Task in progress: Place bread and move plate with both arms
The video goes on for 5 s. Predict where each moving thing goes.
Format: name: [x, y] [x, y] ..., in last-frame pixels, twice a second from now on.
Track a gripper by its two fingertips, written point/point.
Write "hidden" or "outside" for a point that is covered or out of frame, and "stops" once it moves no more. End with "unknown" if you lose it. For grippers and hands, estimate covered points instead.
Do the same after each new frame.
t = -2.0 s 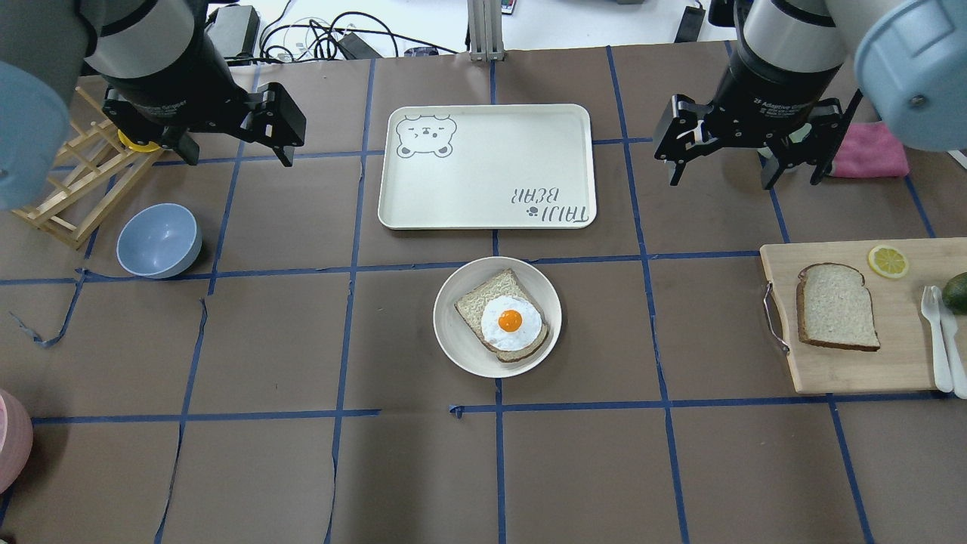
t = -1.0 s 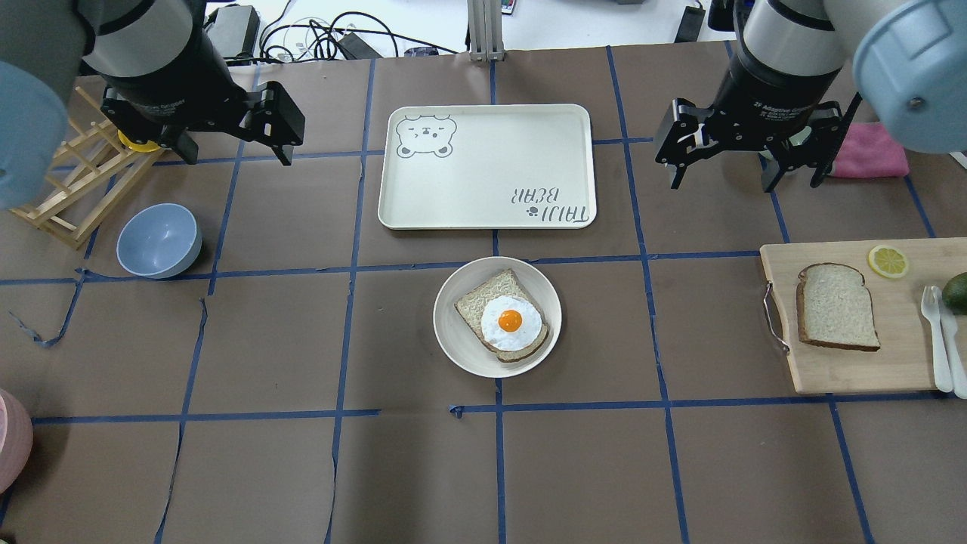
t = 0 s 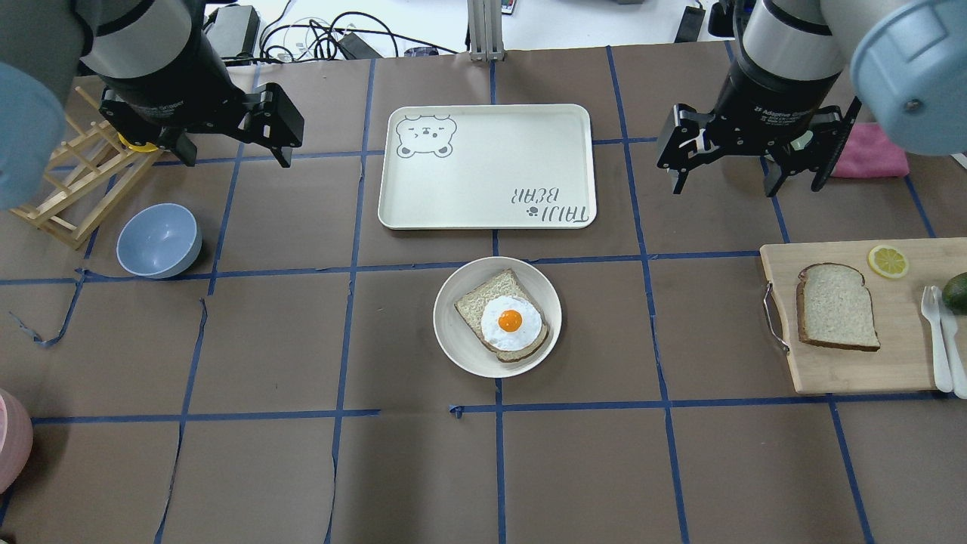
robot's right gripper: [679, 187]/[764, 190] [681, 189]/[767, 191] [682, 189]/[767, 191] [682, 191]/[767, 193] [689, 194]/[773, 197] [751, 211]/[831, 222] [791, 221]/[854, 229] [802, 240]/[851, 250] [796, 254]/[840, 265] [791, 264]/[834, 275] [790, 268]/[832, 279]

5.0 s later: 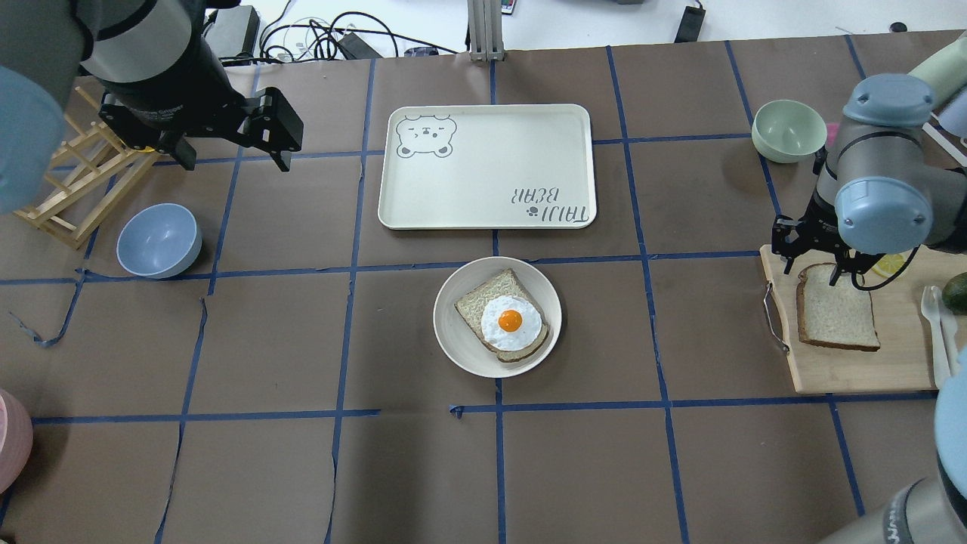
plain bread slice: [837, 307] [837, 307] [836, 310] [832, 299] [810, 274] [724, 258] [607, 285] [545, 307] [519, 316] [494, 325] [489, 322]
robot's right gripper: [790, 268]/[832, 279] [797, 273]/[830, 282] [807, 277]/[816, 280] [811, 263]/[814, 264] [814, 236]/[816, 237] [730, 210]/[732, 210] [597, 242]/[599, 243] [526, 273]/[528, 274] [501, 282]/[503, 283] [492, 279]/[499, 285] [506, 238]/[534, 256]

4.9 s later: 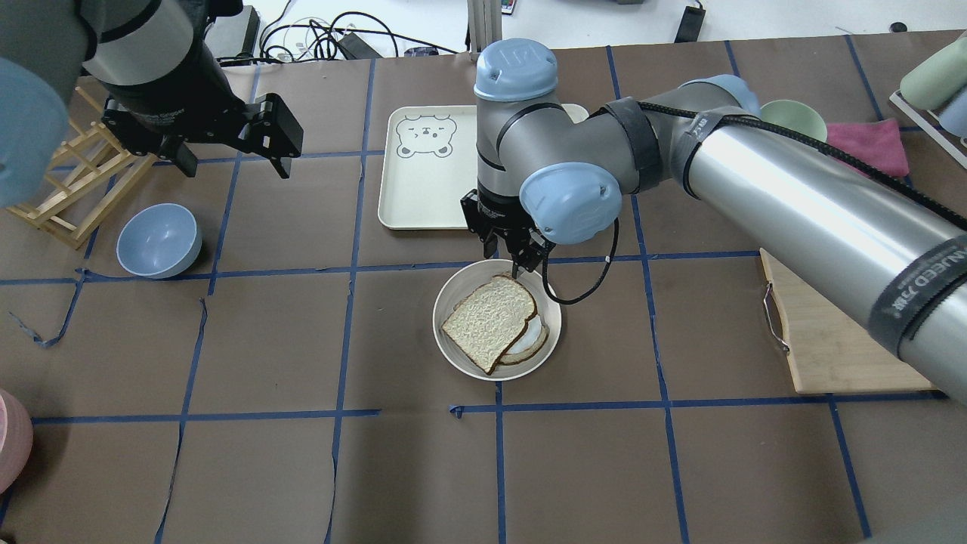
plain bread slice: [489, 322] [489, 322] [489, 322] [489, 322] [488, 320] [483, 314] [480, 304] [480, 285] [478, 248] [478, 213] [479, 177]
round white plate: [497, 317] [497, 317] [497, 317] [497, 317] [495, 316] [489, 311] [484, 302] [482, 284] [475, 248] [477, 212] [479, 176]
bread slice with fried egg: [503, 319] [503, 319] [503, 319] [503, 319] [501, 317] [496, 311] [491, 302] [488, 285] [481, 251] [482, 216] [484, 180]
robot's left gripper: [199, 172]/[285, 172] [237, 221]/[314, 220] [315, 297]/[378, 277] [378, 355]/[430, 325] [404, 362]/[449, 332] [423, 355]/[442, 343] [432, 334]/[438, 331] [431, 304]/[435, 302] [421, 265]/[425, 263] [409, 211]/[413, 209] [418, 179]/[422, 177]
robot's right gripper: [499, 248]/[524, 265] [533, 197]/[588, 220] [569, 179]/[640, 193] [598, 191]/[678, 194] [644, 178]/[724, 173] [648, 173]/[729, 166] [650, 168]/[732, 161] [652, 167]/[734, 160] stops

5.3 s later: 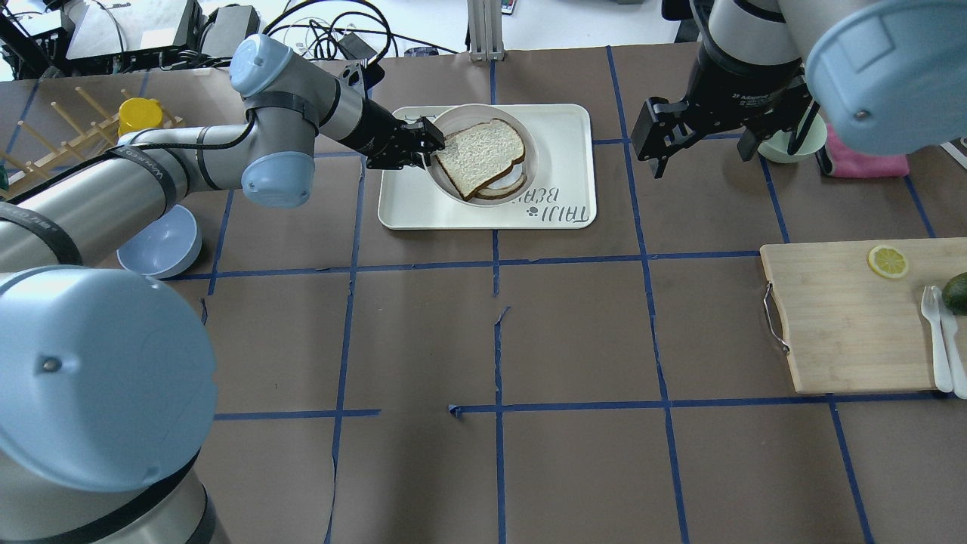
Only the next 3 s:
robot's left gripper: [428, 164]/[431, 162] [436, 167]/[439, 165] [429, 167]/[447, 156] [401, 165]/[443, 140] [351, 174]/[407, 148] [263, 203]/[339, 183] [203, 192]/[289, 183]

